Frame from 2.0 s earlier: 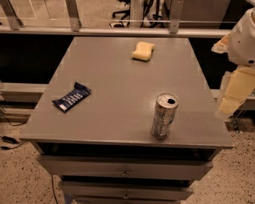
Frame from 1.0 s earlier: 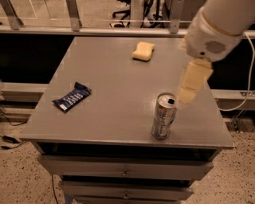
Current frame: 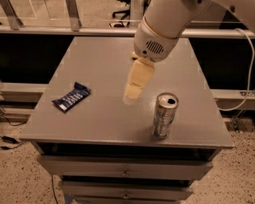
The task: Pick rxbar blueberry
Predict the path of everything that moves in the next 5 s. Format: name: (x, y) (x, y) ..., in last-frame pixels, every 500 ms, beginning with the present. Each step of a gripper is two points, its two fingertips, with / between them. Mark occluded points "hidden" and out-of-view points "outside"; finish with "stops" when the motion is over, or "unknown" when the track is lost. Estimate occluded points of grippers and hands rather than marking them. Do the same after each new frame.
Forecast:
dark blue snack bar: (72, 97) (72, 97) (72, 97) (72, 97) (72, 97) (72, 97) (73, 91) (73, 90) (73, 90) (69, 95) (59, 109)
robot gripper: (128, 102)/(137, 48) (115, 101)/(126, 52) (96, 96)/(111, 55) (83, 99)/(99, 62) (73, 105)/(89, 70) (72, 102)/(84, 78) (76, 95)/(79, 86) (77, 93)/(78, 88) (77, 93)/(78, 88) (78, 90)/(79, 85) (79, 80)/(81, 77)

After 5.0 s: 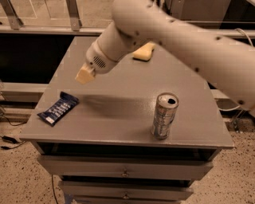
dark blue snack bar: (59, 109) (59, 109) (59, 109) (59, 109) (59, 109) (59, 109) (59, 109) (59, 109) (59, 109) (55, 113) (52, 117)
robot gripper: (79, 80)/(81, 77) (85, 70)/(90, 61) (84, 76)/(98, 51) (72, 93)/(91, 58) (60, 103)/(80, 67) (56, 107)/(75, 73) (55, 110)/(74, 76) (56, 112)/(75, 80) (55, 115)/(73, 84) (58, 111)/(67, 93) (60, 107)/(62, 102)

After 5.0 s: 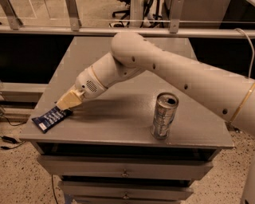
robot gripper: (60, 107)/(62, 102) (61, 107)/(62, 103) (64, 102)/(65, 98) (59, 109)/(67, 94) (56, 117)/(74, 84) (55, 119)/(75, 84) (53, 122)/(73, 88) (54, 119)/(70, 91) (59, 112)/(66, 97) (61, 108)/(63, 102) (61, 108)/(63, 102)

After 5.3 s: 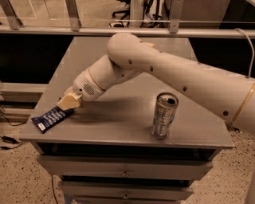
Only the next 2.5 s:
dark blue snack bar: (53, 116) (53, 116) (55, 122) (68, 101) (76, 92) (88, 75)
robot gripper: (61, 108)/(63, 102) (61, 108)/(63, 102) (59, 110)/(61, 106) (66, 92)/(68, 88) (76, 75)/(77, 71) (83, 66)/(84, 62)

